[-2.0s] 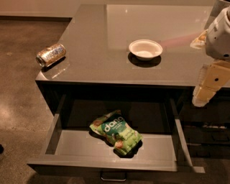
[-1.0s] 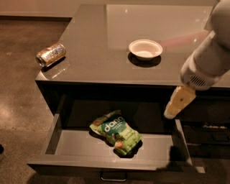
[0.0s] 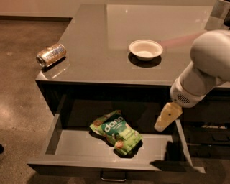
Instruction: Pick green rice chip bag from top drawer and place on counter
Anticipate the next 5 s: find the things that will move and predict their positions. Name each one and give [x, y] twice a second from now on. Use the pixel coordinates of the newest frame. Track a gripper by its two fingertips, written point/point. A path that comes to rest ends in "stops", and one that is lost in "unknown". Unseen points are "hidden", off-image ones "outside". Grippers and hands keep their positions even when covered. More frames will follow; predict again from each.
green rice chip bag: [116, 132] [116, 132] [116, 132] [116, 132] [116, 132] [116, 132] [116, 132] [116, 132] [116, 132] [115, 130] [113, 128]
robot gripper: [158, 129]/[174, 89] [146, 151]/[161, 110] [134, 174]/[148, 131] [123, 160]/[139, 119] [109, 147]/[127, 111] [105, 143]/[122, 110] [103, 141]/[119, 112] [107, 139]/[119, 115] [111, 137]/[118, 124] [112, 134]/[118, 123] [112, 130]/[118, 120]

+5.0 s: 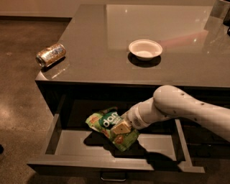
green rice chip bag: [113, 128] [113, 123] [116, 112] [119, 78] [120, 51] [91, 47] [69, 54] [66, 94] [66, 142] stops
robot gripper: [112, 130]/[118, 120] [114, 125]/[120, 113] [120, 116]/[126, 100] [121, 82]/[127, 64] [120, 52]/[125, 37] [89, 46]/[96, 32] [67, 52]/[73, 38] [63, 54]/[78, 25] [59, 55]/[78, 20] [70, 81]/[88, 40] [81, 102]/[96, 59]

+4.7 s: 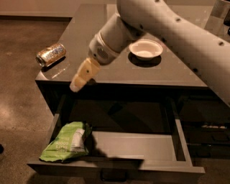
green rice chip bag: [66, 142] [66, 142] [66, 142] [66, 142] [66, 142] [66, 142] [66, 142] [66, 142] [65, 143] [65, 140] [66, 135]
robot gripper: [73, 89]/[92, 47] [84, 108]/[98, 66] [86, 130]/[87, 79] [88, 133]/[83, 80] [93, 139]/[80, 90] [97, 146]/[77, 101] [97, 149]/[72, 109] [86, 144]/[72, 124] [82, 139]/[74, 130] [83, 134]/[78, 127] [86, 132]/[80, 125]

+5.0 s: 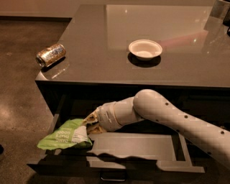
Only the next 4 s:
green rice chip bag: [66, 135] [64, 121] [63, 107] [61, 81] [68, 52] [70, 49] [74, 53] [78, 58] [79, 62]
robot gripper: [86, 132]/[80, 125] [87, 117]/[81, 110] [89, 102]/[82, 96] [87, 75]/[81, 68] [91, 49]/[86, 42] [88, 45]/[84, 39] [90, 47]/[86, 42] [98, 55]/[89, 42] [111, 66]/[88, 28]

